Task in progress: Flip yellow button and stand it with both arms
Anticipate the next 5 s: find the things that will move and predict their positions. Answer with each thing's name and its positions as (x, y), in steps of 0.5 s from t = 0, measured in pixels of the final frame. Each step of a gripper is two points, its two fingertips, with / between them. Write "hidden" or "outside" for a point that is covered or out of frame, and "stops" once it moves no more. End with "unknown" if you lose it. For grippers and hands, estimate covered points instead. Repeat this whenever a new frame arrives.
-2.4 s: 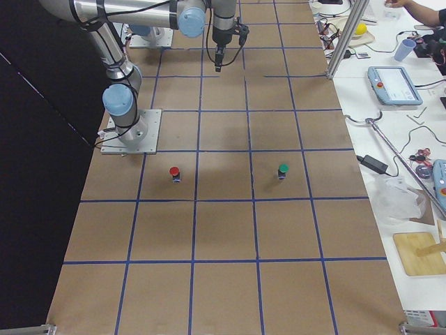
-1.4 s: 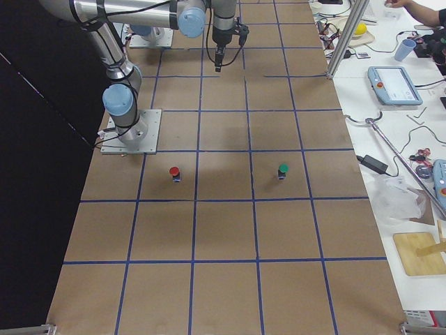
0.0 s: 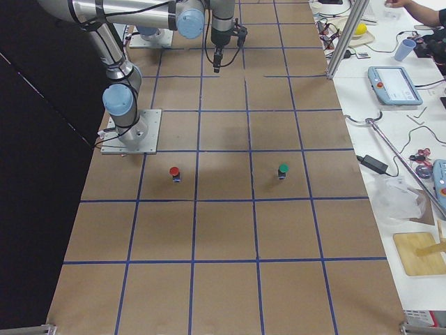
robot's left gripper: outside outside outside/(221, 2) (228, 1)/(218, 4) (227, 6)/(215, 7) (227, 7)/(216, 8) (231, 7)/(218, 9) (232, 8)/(219, 9) (230, 9)/(218, 11) (229, 10)/(218, 12) (227, 11)/(221, 12)

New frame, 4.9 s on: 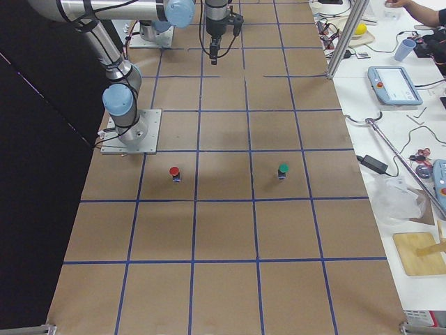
robot's left gripper: (226, 11)/(221, 12) (229, 10)/(223, 11) (228, 9)/(223, 11) (227, 8)/(224, 8) (228, 7)/(226, 4) (229, 4)/outside outside stops
robot's right gripper: (218, 51)/(214, 64) (217, 51)/(213, 65) (217, 52)/(213, 65) (220, 45)/(214, 60) (230, 30)/(217, 46) (238, 19)/(221, 32) (240, 8)/(221, 19) outside/(221, 9) outside/(220, 8) outside/(219, 9) outside/(220, 8)

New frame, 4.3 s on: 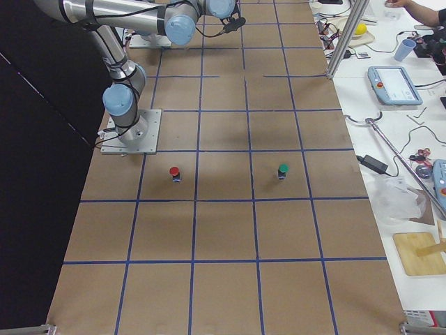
yellow push button: hidden hidden hidden hidden hidden (223, 65) (223, 80) (224, 107) (229, 135) (230, 151) (229, 163)
robot's left gripper: outside outside outside (229, 2)/outside (229, 2)/outside (228, 6)/outside (228, 14)/(228, 8) (231, 7)/(230, 8) stops
robot's right gripper: outside/(219, 8) outside/(219, 8) (233, 1)/(222, 7) outside/(224, 4) (234, 7)/(226, 11) (239, 41)/(232, 47) (233, 77)/(229, 85) (230, 104)/(232, 112) (233, 131)/(237, 138) (231, 146)/(238, 151) (229, 155)/(237, 158)

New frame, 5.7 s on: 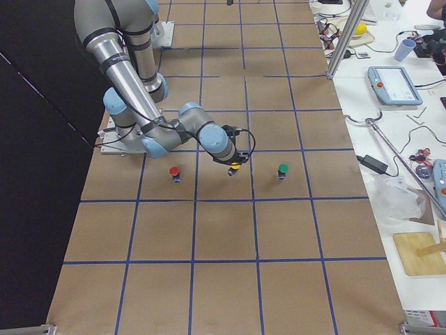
robot's left gripper: (232, 6)/(231, 7) (232, 3)/(230, 7) outside/(230, 1) outside stops
robot's right gripper: (231, 163)/(240, 163) (231, 163)/(240, 163) (230, 164)/(238, 164) (228, 163)/(237, 163) (219, 163)/(238, 164) (214, 155)/(234, 162) (216, 139)/(230, 153) (220, 112)/(221, 132) (229, 84)/(223, 102) (230, 59)/(223, 75) (227, 47)/(220, 62)

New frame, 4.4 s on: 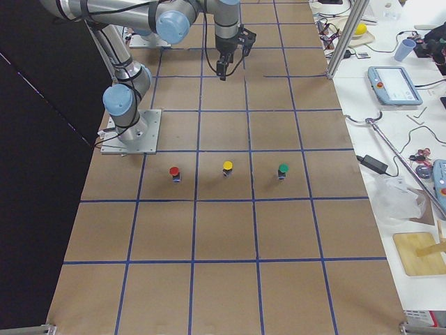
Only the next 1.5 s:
robot's right gripper: (230, 63)/(223, 79) (227, 48)/(221, 63) (223, 45)/(218, 59) (220, 46)/(215, 60)

